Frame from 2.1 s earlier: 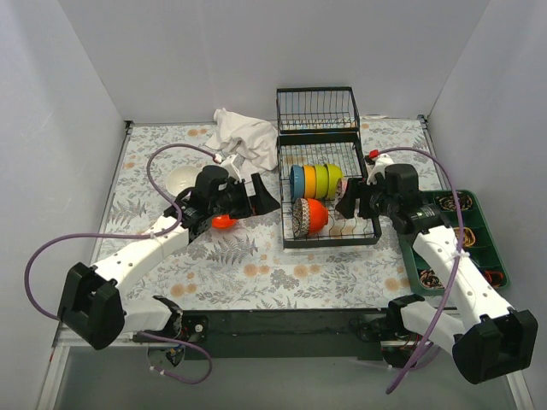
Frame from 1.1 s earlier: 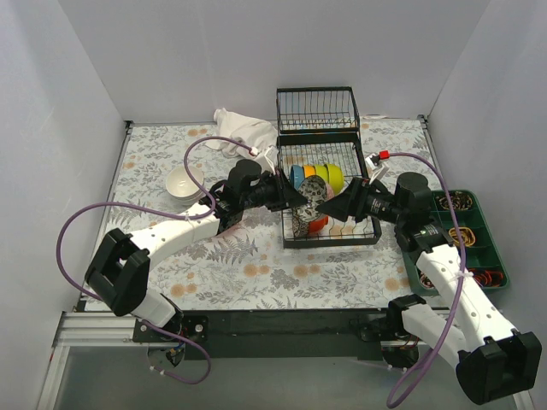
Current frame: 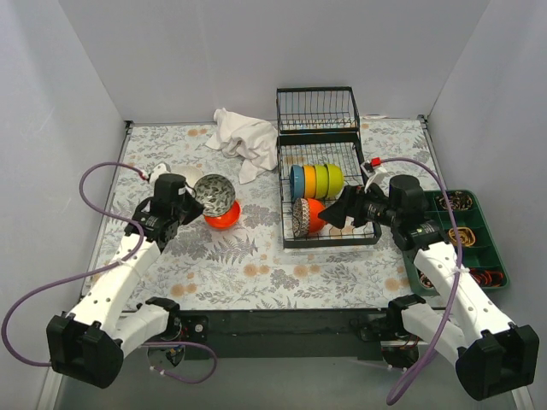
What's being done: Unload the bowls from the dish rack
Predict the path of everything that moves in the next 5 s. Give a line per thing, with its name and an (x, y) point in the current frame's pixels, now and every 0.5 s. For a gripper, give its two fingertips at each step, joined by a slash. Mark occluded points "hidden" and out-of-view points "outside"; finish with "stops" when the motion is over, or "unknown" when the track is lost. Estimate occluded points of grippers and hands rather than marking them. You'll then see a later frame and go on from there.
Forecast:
pink bowl with black floral interior: (214, 195) (189, 215) (177, 223) stops
red-orange bowl: (315, 216) (315, 216) (315, 216) (315, 216) (315, 216) (314, 216) (316, 212) (325, 203) (331, 193) (313, 196) (296, 199)
robot's left gripper: (197, 206)/(200, 204) (170, 240)/(172, 238) (159, 243)/(168, 231) (149, 228)/(172, 206) (179, 214)/(206, 202) (189, 213)/(215, 204) (194, 213)/(220, 205) (208, 211)/(232, 203) (244, 210)/(266, 203) (275, 203)/(292, 197) (287, 201)/(288, 200)
robot's right gripper: (319, 213)/(337, 209) (322, 219)/(341, 212) (320, 221)/(339, 215) (310, 222)/(331, 220) (307, 221)/(329, 218) (307, 221)/(325, 217) (309, 219)/(326, 215) (321, 213)/(340, 211) (321, 203)/(340, 199) (306, 203)/(319, 194) (302, 207)/(312, 200)

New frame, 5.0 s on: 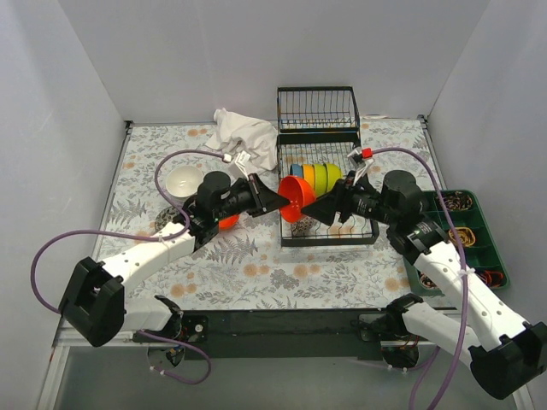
red-orange bowl: (296, 199) (265, 199) (228, 200) (227, 206) stops
brown lattice-patterned bowl: (303, 215) (303, 215) (303, 215) (303, 215) (303, 215) (303, 215) (303, 215) (303, 215) (303, 214) (306, 210) (314, 204)
robot's left gripper: (287, 201)/(288, 200) (250, 203)/(252, 202) (211, 207)/(213, 206) (206, 214)/(212, 212) (201, 213)/(219, 207) (209, 209)/(211, 208) (205, 213)/(215, 209) (191, 204)/(217, 193) (195, 213)/(221, 202) (204, 211)/(230, 203) (224, 208)/(249, 202)
robot's right gripper: (302, 207)/(312, 200) (307, 207)/(326, 198) (312, 216)/(334, 207) (314, 222)/(335, 214) (311, 221)/(334, 217) (304, 223)/(328, 219) (305, 222)/(329, 218) (298, 218)/(324, 215) (298, 219)/(317, 218) (298, 218)/(319, 216) (308, 209)/(331, 208)

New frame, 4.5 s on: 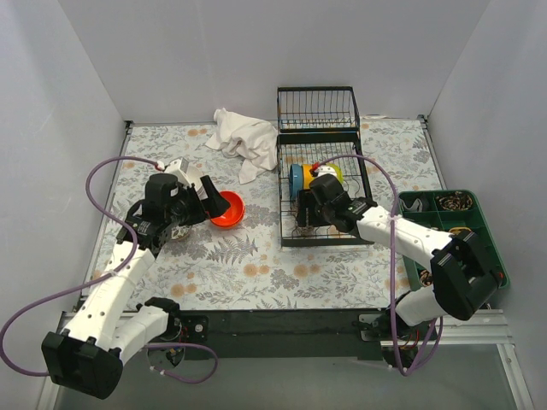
brown lattice-patterned bowl: (305, 211) (315, 204) (298, 198) (281, 203) (276, 204) (257, 203) (206, 199) (177, 205) (174, 214) (174, 219) (174, 220)
robot's left gripper: (203, 211)/(230, 203) (222, 208)/(247, 202) (250, 207)/(272, 202) (262, 201)/(276, 194) (269, 207)/(272, 206) (247, 209)/(249, 208) (189, 211)/(191, 210) (161, 219)/(163, 217) (159, 231)/(161, 229) (157, 235)/(169, 223) (163, 220)/(188, 203)
robot's right gripper: (298, 218)/(319, 216) (308, 210)/(330, 208) (296, 201)/(316, 199) (280, 206)/(296, 205) (278, 207)/(293, 206) (279, 208)/(299, 205) (291, 213)/(315, 206) (298, 214)/(322, 204) (302, 220)/(327, 209) (304, 215)/(330, 205) (331, 189)/(359, 187)

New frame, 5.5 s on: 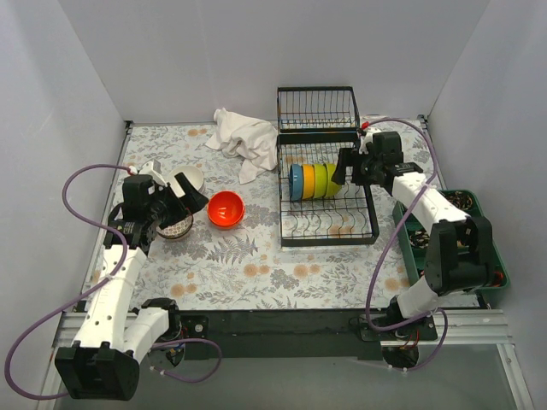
lime green bowl: (332, 180) (332, 180) (334, 179) (339, 176) (347, 176) (328, 188) (304, 203) (299, 206) (269, 220) (249, 241) (246, 245)
robot's left gripper: (182, 212)/(207, 199) (191, 212)/(215, 200) (194, 212)/(217, 200) (198, 212)/(220, 200) (209, 212)/(230, 201) (240, 205)/(261, 196) (279, 206)/(296, 201) (289, 207)/(291, 207) (252, 220)/(254, 219) (231, 246)/(233, 246) (226, 251)/(230, 250)
robot's right gripper: (332, 178)/(357, 178) (322, 184)/(342, 183) (325, 184)/(339, 182) (330, 177)/(346, 175) (341, 180)/(358, 179) (322, 197)/(334, 194) (309, 209)/(315, 205) (308, 211)/(314, 209) (307, 213)/(320, 209) (316, 211)/(338, 207) (318, 207)/(341, 204)

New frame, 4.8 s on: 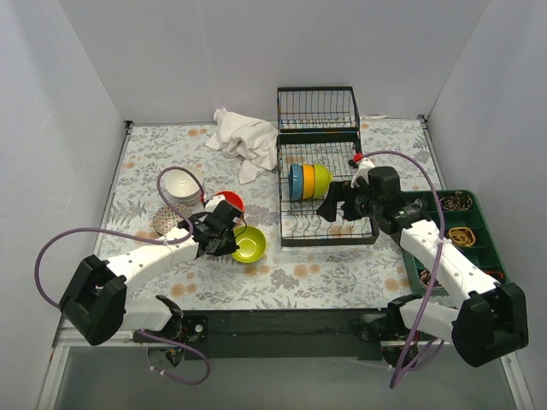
lime green bowl: (321, 181) (321, 181) (321, 181) (319, 181) (321, 181) (322, 180) (323, 179) (326, 175) (331, 173) (320, 185) (304, 201)
robot's left gripper: (228, 249)/(231, 248) (219, 249)/(237, 244) (211, 240)/(241, 232) (208, 239)/(239, 231) (208, 238)/(238, 230) (209, 238)/(239, 230) (210, 238)/(239, 229) (211, 237)/(240, 228) (220, 232)/(249, 225) (243, 214)/(270, 209) (269, 198)/(290, 197)
robot's right gripper: (318, 210)/(341, 206) (315, 196)/(339, 193) (311, 182)/(335, 179) (307, 182)/(330, 179) (314, 184)/(335, 180) (313, 187)/(334, 183) (313, 189)/(331, 185) (318, 184)/(336, 180) (324, 182)/(344, 179) (319, 194)/(336, 190) (310, 208)/(321, 204)

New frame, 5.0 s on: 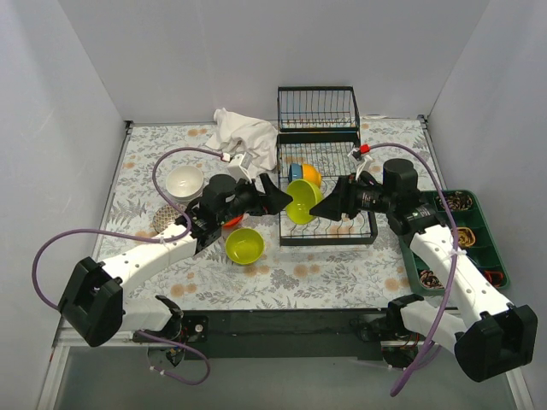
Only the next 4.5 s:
lime green bowl: (303, 202) (300, 205) (270, 216) (250, 233) (244, 243) stops
robot's left gripper: (272, 198)/(291, 197) (286, 202)/(287, 202) (258, 208)/(260, 208) (228, 241)/(230, 240) (225, 248)/(228, 247) (212, 245)/(241, 237) (211, 241)/(240, 231) (210, 240)/(240, 231) (211, 238)/(241, 229) (227, 225)/(255, 217)
robot's right gripper: (310, 209)/(320, 205) (308, 211)/(317, 208) (305, 212)/(317, 207) (308, 207)/(326, 203) (310, 206)/(330, 202) (308, 188)/(330, 186) (302, 178)/(324, 178) (301, 184)/(318, 183) (309, 181)/(327, 179) (314, 184)/(333, 181)

